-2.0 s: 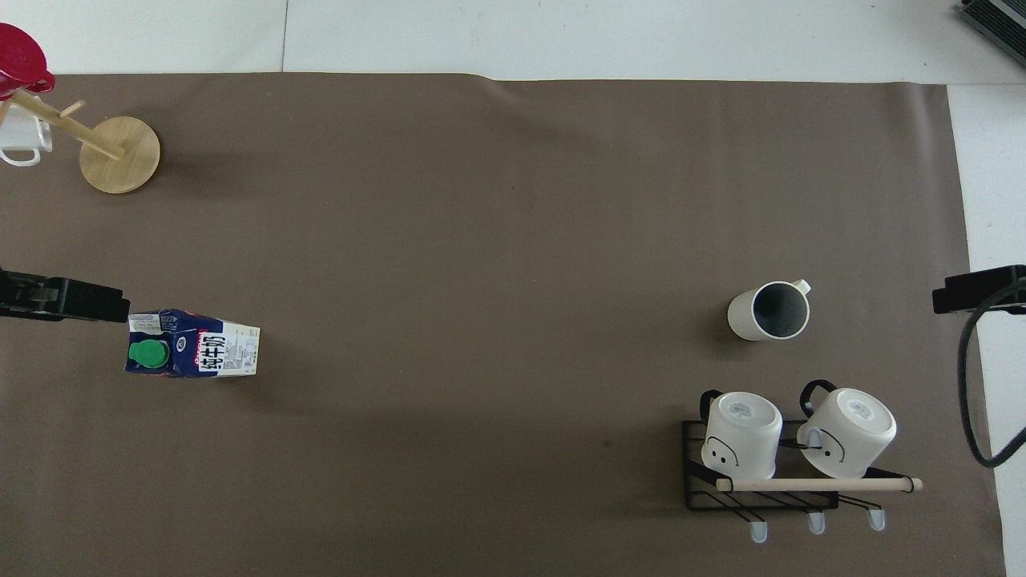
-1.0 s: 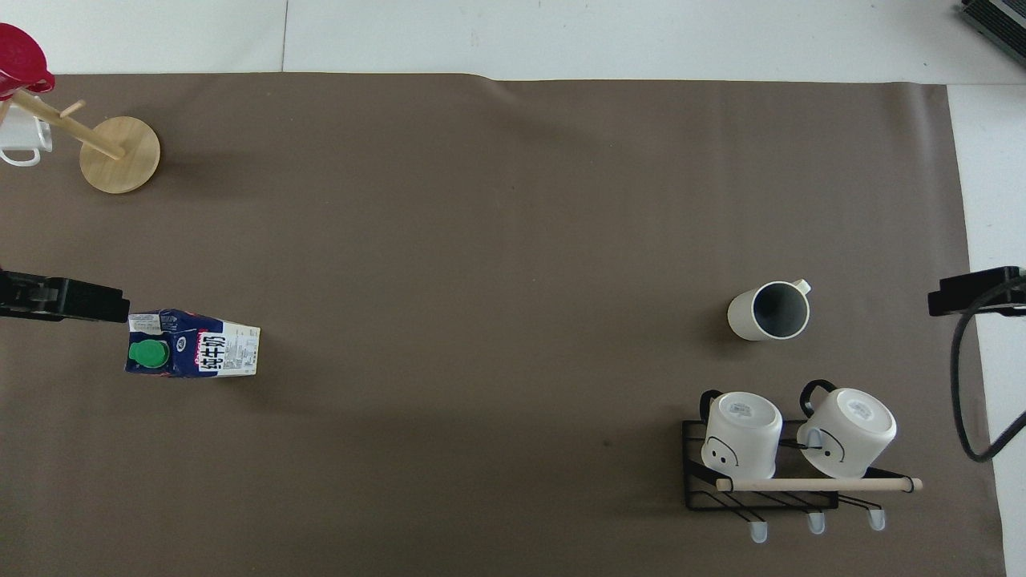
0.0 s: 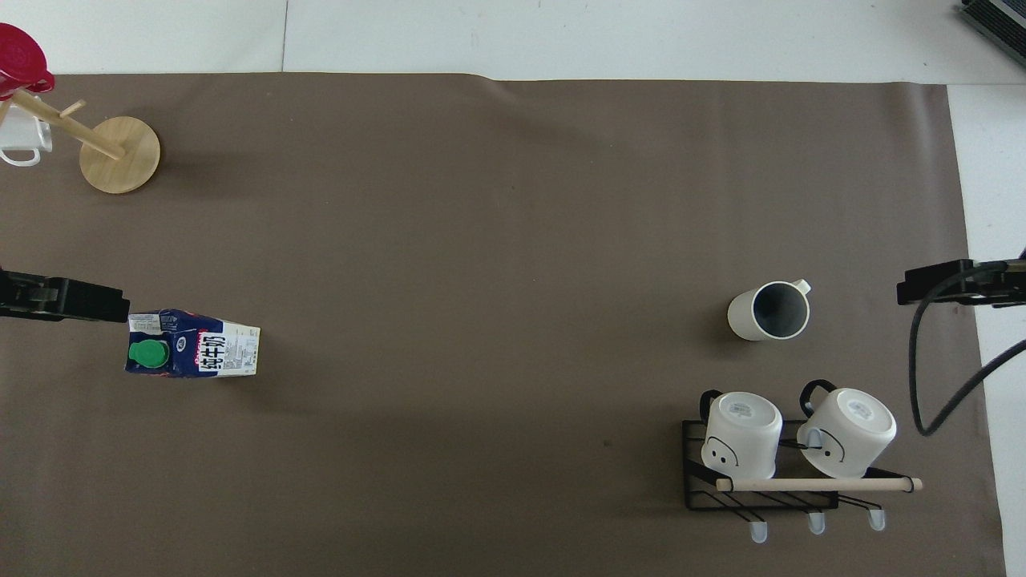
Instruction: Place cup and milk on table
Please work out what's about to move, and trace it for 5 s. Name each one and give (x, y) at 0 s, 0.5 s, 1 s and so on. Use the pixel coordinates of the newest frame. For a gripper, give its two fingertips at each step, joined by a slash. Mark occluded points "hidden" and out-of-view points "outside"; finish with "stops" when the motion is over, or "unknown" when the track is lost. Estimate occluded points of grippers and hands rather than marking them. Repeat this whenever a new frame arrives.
white cup with dark interior: (769, 311) (769, 311) (769, 311) (769, 311) (769, 311) (774, 308) (773, 294) (730, 282) (664, 298) hidden hidden
robot's left gripper: (114, 308)/(20, 303) (114, 308)/(20, 303) (113, 308)/(19, 303) (113, 308)/(19, 303) (113, 308)/(19, 303) (113, 308)/(19, 303) (109, 307)/(15, 303) (93, 305)/outside (93, 305)/outside (95, 306)/outside (107, 316)/(15, 315)
robot's right gripper: (999, 294)/(909, 292) (892, 286)/(817, 286) (810, 292)/(746, 290) (792, 302)/(732, 299) (787, 303)/(730, 300) (762, 303)/(749, 302) (755, 291)/(753, 291) (712, 267)/(710, 266) (638, 286)/(635, 285) (573, 309)/(571, 308) (534, 333)/(531, 332)

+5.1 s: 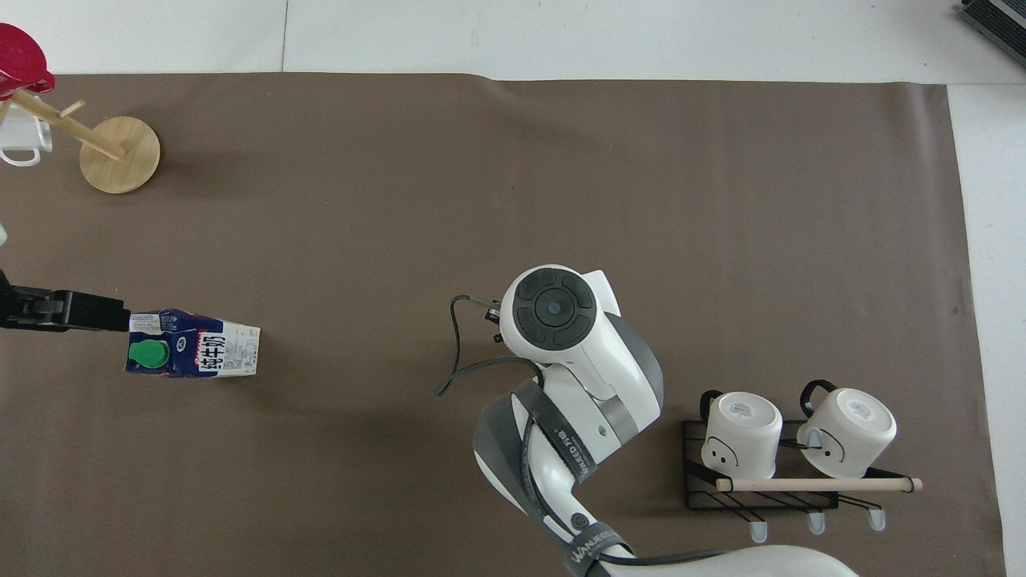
robot's left gripper: (115, 318)/(25, 316) (136, 318)/(52, 317) (157, 322)/(78, 321) (174, 328)/(99, 323) (189, 334)/(118, 324) (193, 336)/(125, 325) (194, 340)/(132, 326) (192, 340)/(138, 327) (191, 343)/(137, 330) (186, 345)/(144, 336) (178, 346)/(144, 338)
robot's right gripper: (535, 332)/(532, 331) (532, 336)/(530, 335) (537, 338)/(534, 337) (543, 341)/(529, 336) (572, 331)/(513, 312) (657, 303)/(586, 288) (787, 308)/(706, 300) (877, 316)/(794, 306) (957, 321)/(874, 312) (984, 311)/(901, 300) (1005, 280)/(918, 270)

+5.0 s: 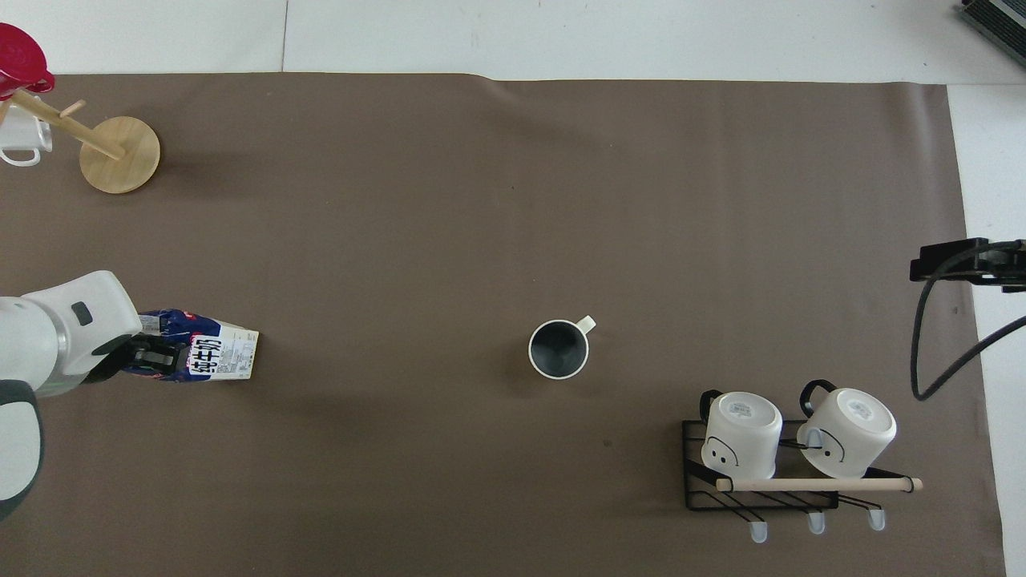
blue milk carton with green cap: (189, 346) (220, 336) (311, 344) (401, 351) (440, 342) stops
robot's left gripper: (178, 346)/(144, 338) (200, 332)/(164, 329) (292, 331)/(256, 332) (409, 344)/(375, 349) (439, 331)/(406, 335) (441, 331)/(405, 334) (460, 333)/(392, 339) (459, 334)/(389, 340) (426, 328)/(346, 339) (266, 292)/(178, 308) (137, 273)/(42, 284)
robot's right gripper: (1006, 280)/(919, 270) outside/(986, 293) outside/(976, 270) outside/(931, 280) stops

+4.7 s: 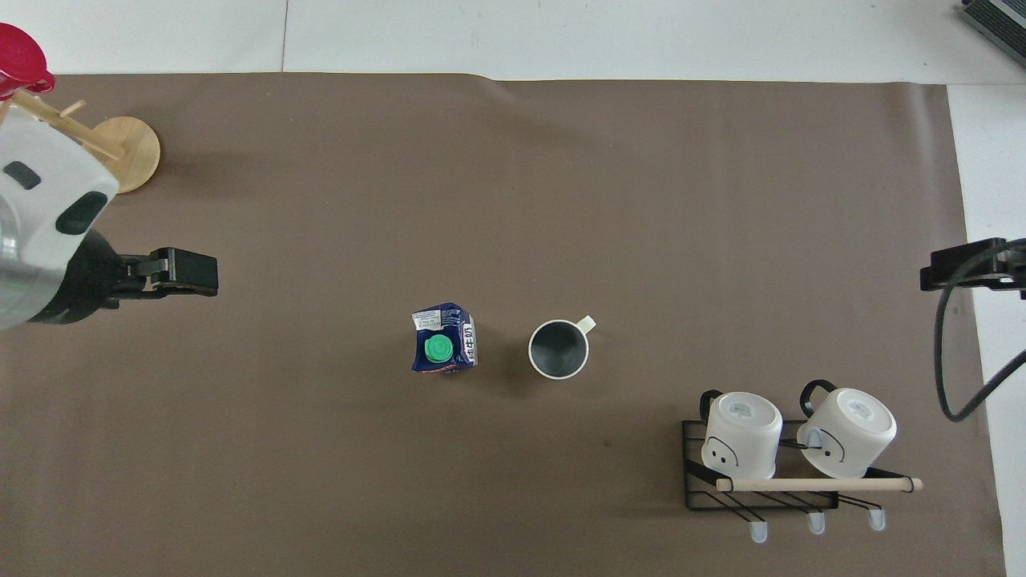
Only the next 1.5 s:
robot's left gripper: (200, 281)/(108, 295) (126, 269)/(31, 280) (124, 288)/(28, 295) (123, 291)/(27, 296)

